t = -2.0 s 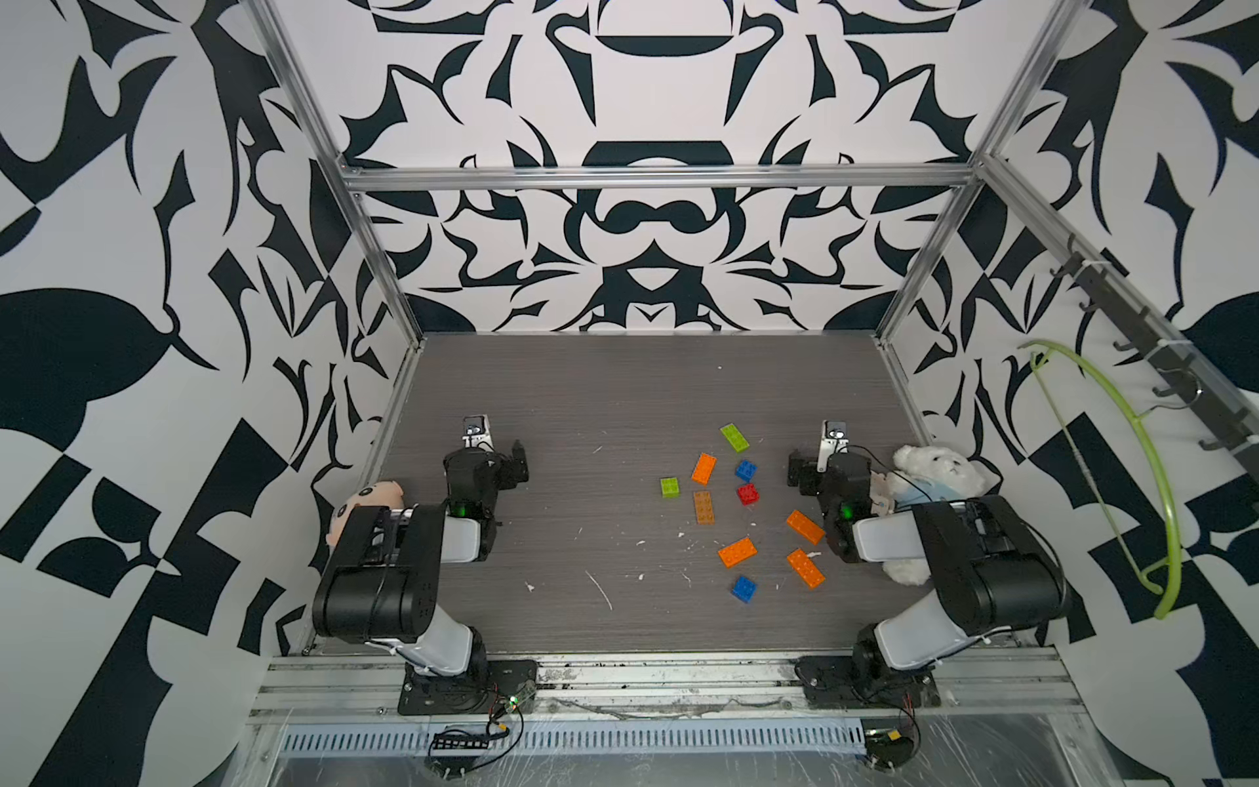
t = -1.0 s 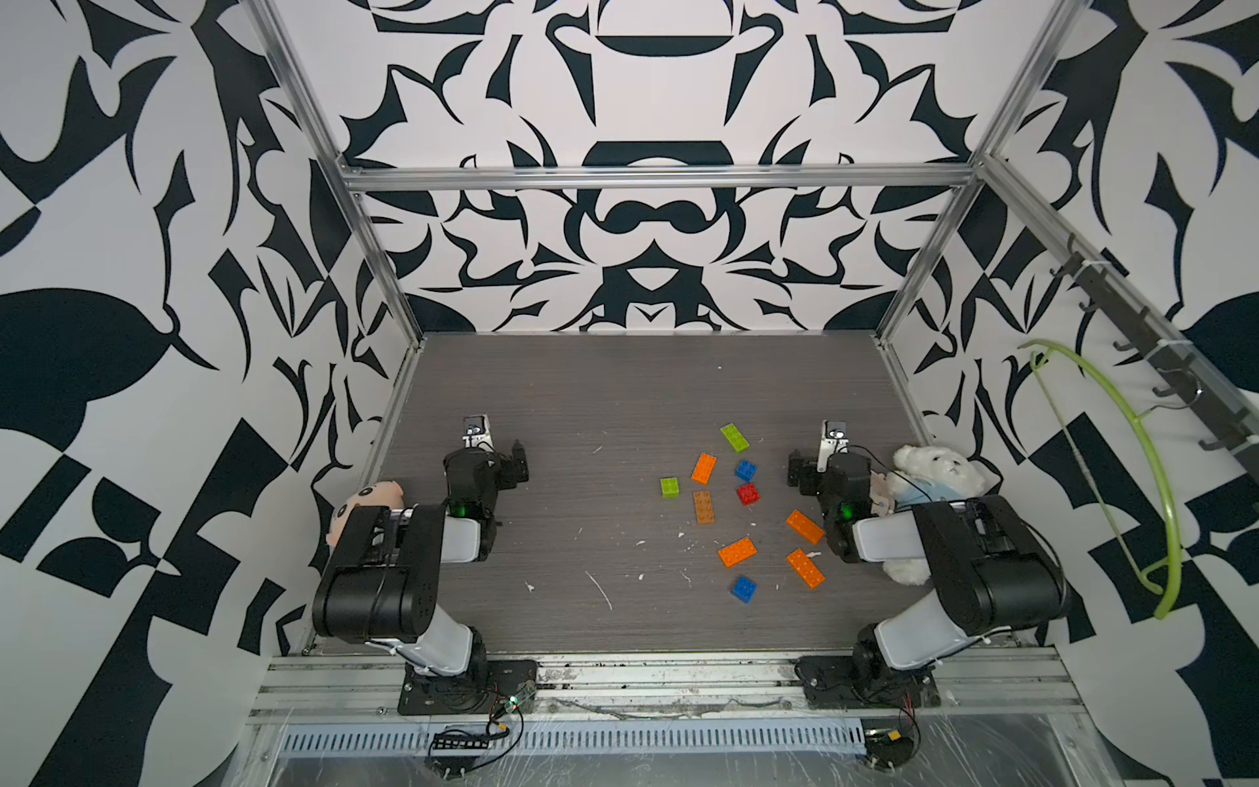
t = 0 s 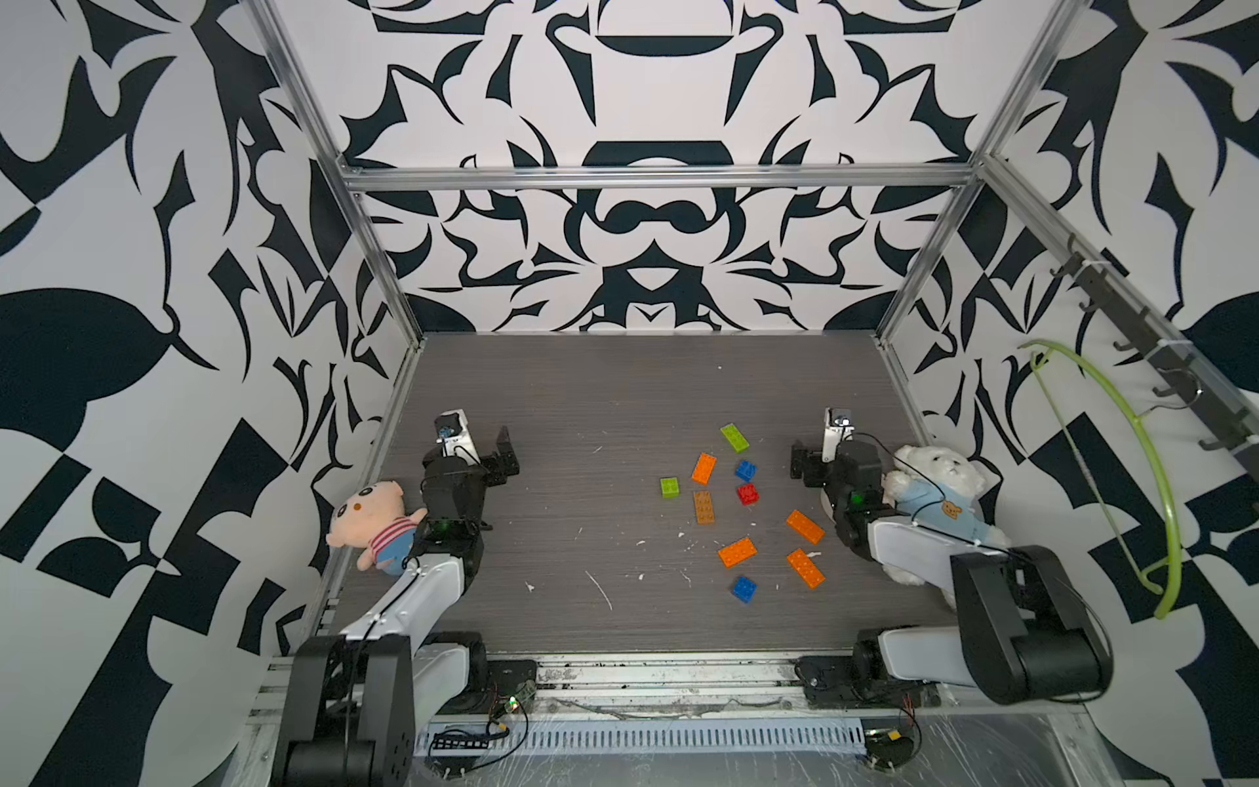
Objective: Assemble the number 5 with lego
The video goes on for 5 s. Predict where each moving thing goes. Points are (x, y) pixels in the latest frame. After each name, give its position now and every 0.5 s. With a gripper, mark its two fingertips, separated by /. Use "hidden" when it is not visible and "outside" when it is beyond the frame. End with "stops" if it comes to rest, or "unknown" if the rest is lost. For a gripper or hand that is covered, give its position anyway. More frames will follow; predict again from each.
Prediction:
left gripper: (504, 427)/(506, 441) (490, 431)/(500, 451) (533, 454)/(545, 464) (567, 466)/(579, 479) (590, 470)/(602, 487) (593, 469)/(603, 486) (591, 468)/(600, 486) (589, 468)/(599, 486) stops
right gripper: (795, 456)/(799, 443) (787, 445)/(793, 427) (763, 464)/(777, 449) (737, 481)/(749, 463) (708, 498)/(717, 477) (698, 510)/(715, 504) (693, 519)/(718, 516) (691, 521)/(718, 515) (692, 521)/(716, 515) stops

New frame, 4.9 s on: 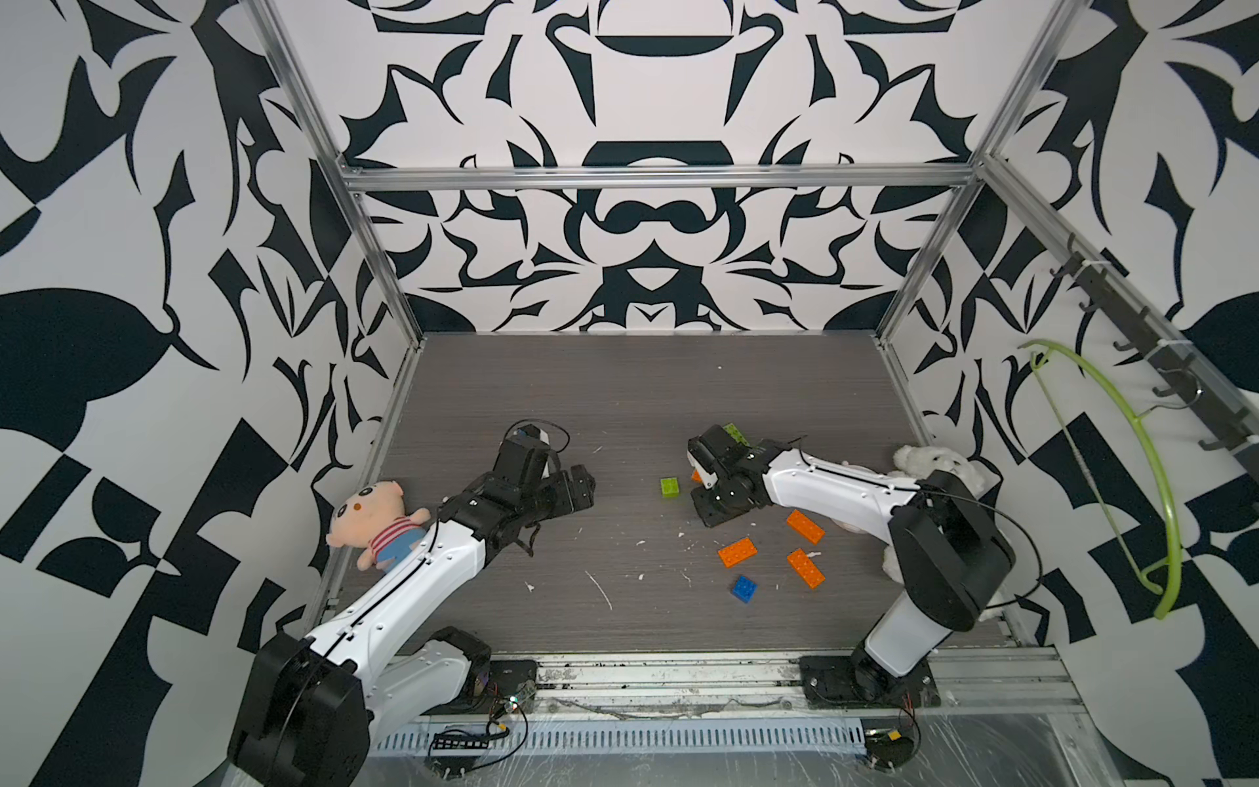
left gripper: (582, 468)/(592, 486) (565, 470)/(574, 488) (539, 488)/(551, 512) (537, 488)/(549, 512) (545, 486)/(557, 512) (574, 474)/(588, 494) (633, 504)/(643, 525) (628, 500)/(637, 523) (622, 497)/(630, 520) stops
right gripper: (704, 523)/(718, 515) (667, 557)/(673, 537) (647, 559)/(649, 539) (647, 559)/(649, 539) (647, 561)/(649, 535) (704, 525)/(690, 502) (753, 541)/(749, 515) (710, 523)/(722, 506) (667, 505)/(694, 497) (653, 493)/(684, 490) (656, 490)/(685, 488)

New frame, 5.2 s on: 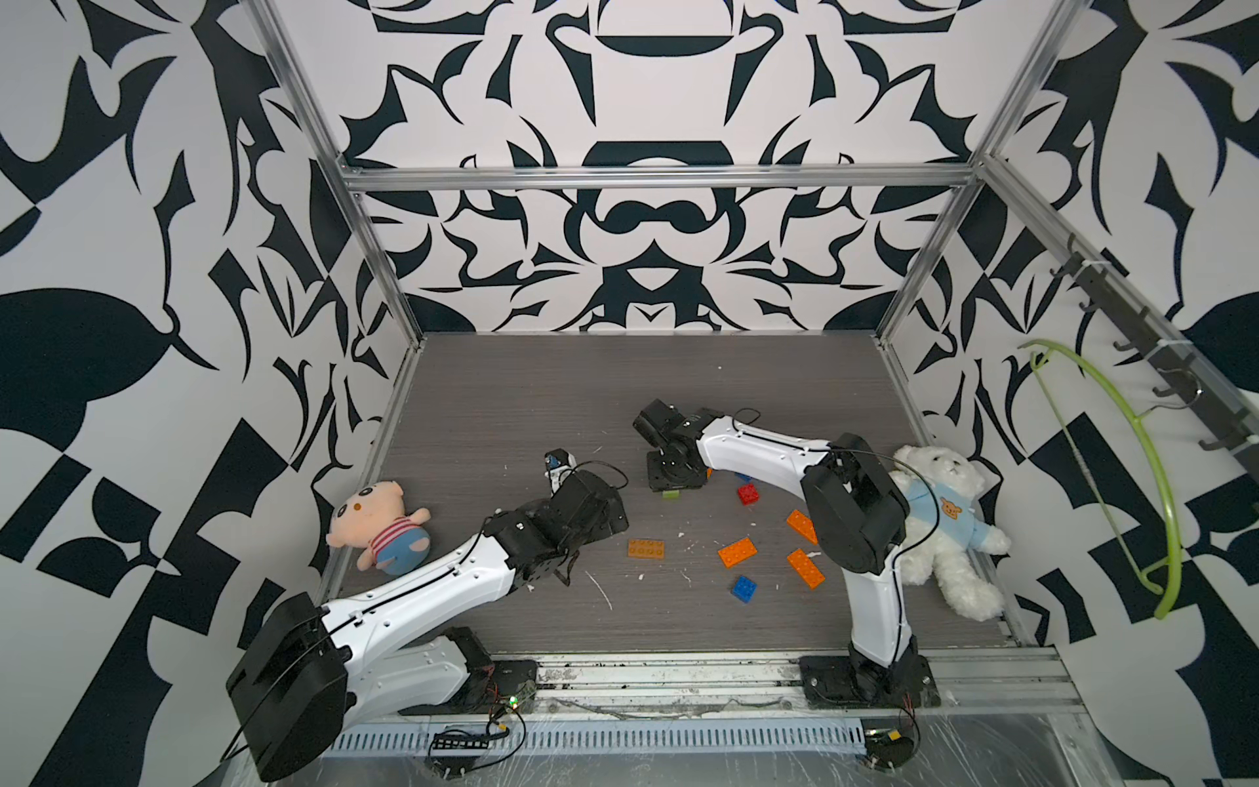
left gripper: (618, 500)/(626, 523) (619, 500)/(626, 524) (622, 502)/(629, 525) (622, 502)/(629, 525) (622, 502)/(629, 525) (622, 502)/(629, 525) (620, 503)/(627, 526) (610, 508)/(617, 531) (597, 514)/(604, 538) stops
right gripper: (657, 490)/(685, 488) (657, 490)/(685, 488) (657, 490)/(685, 488) (657, 492)/(685, 490) (657, 490)/(685, 490) (659, 490)/(685, 490) (659, 505)/(684, 505) (648, 540)/(671, 540) (643, 549)/(667, 549) stops

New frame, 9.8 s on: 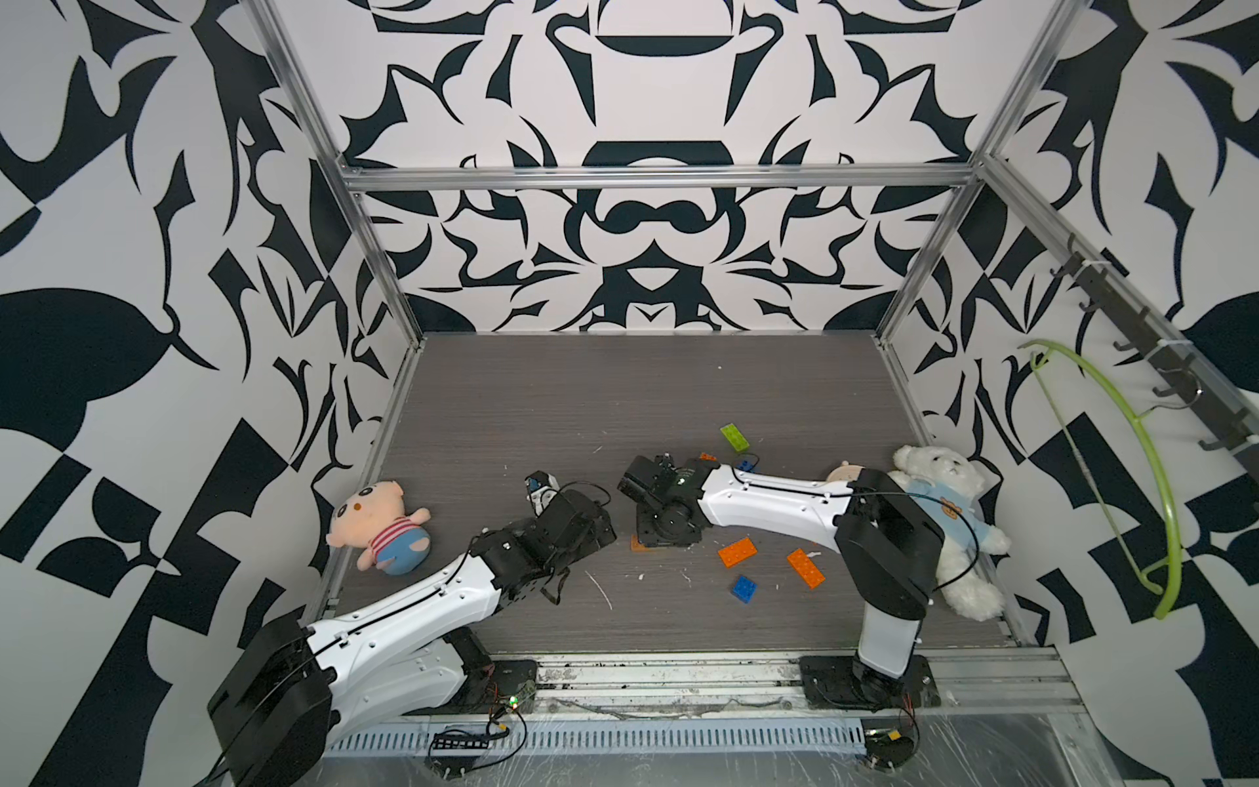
green long brick: (734, 437) (734, 437) (734, 437) (734, 437) (734, 437) (734, 437) (734, 437) (735, 438) (737, 439) (737, 438) (708, 472)
left gripper: (606, 514)/(614, 537) (603, 514)/(611, 537) (602, 514)/(610, 537) (602, 512)/(610, 536) (608, 508)/(615, 532) (640, 491)/(646, 514) (664, 478)/(670, 502) (665, 478)/(671, 502) (665, 478)/(671, 502) (652, 477)/(659, 500) (601, 477)/(610, 500)
right gripper: (645, 543)/(671, 543) (644, 541)/(669, 541) (642, 544)/(667, 544) (641, 532)/(667, 531) (679, 512)/(705, 512) (713, 469)/(737, 476) (724, 437)/(751, 443) (720, 438)/(749, 436) (726, 439)/(751, 433) (728, 441)/(749, 435) (711, 484)/(721, 469)

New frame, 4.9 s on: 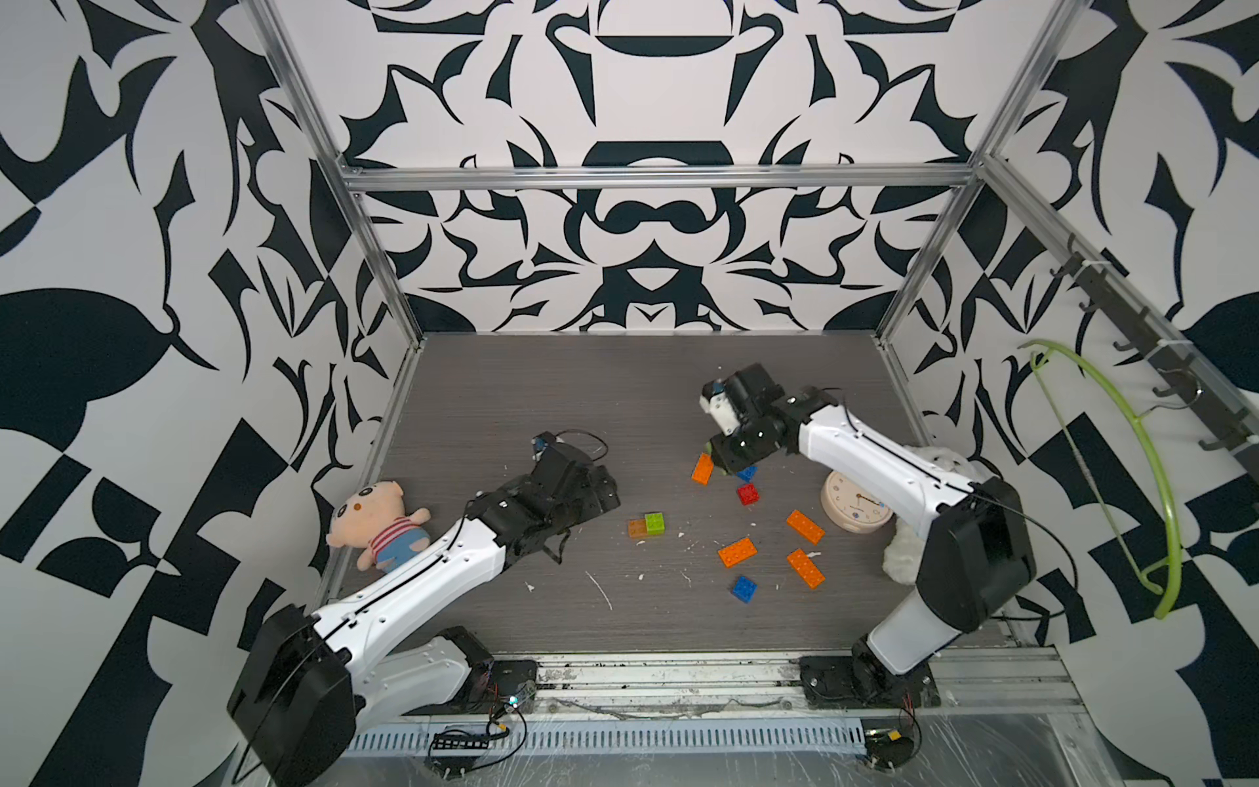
green long brick: (718, 453) (669, 551) (659, 559) stops
left gripper: (610, 478)/(618, 502) (565, 472)/(580, 494) (569, 474)/(586, 496) (578, 480)/(598, 504) (585, 479)/(603, 501) (617, 475)/(633, 498) (670, 472)/(683, 498) (685, 474)/(694, 502) stops
right gripper: (720, 464)/(732, 451) (673, 563)/(679, 541) (659, 569)/(663, 547) (659, 571)/(661, 545) (690, 528)/(678, 503) (726, 497)/(714, 473) (747, 490)/(757, 476) (738, 491)/(762, 491) stops

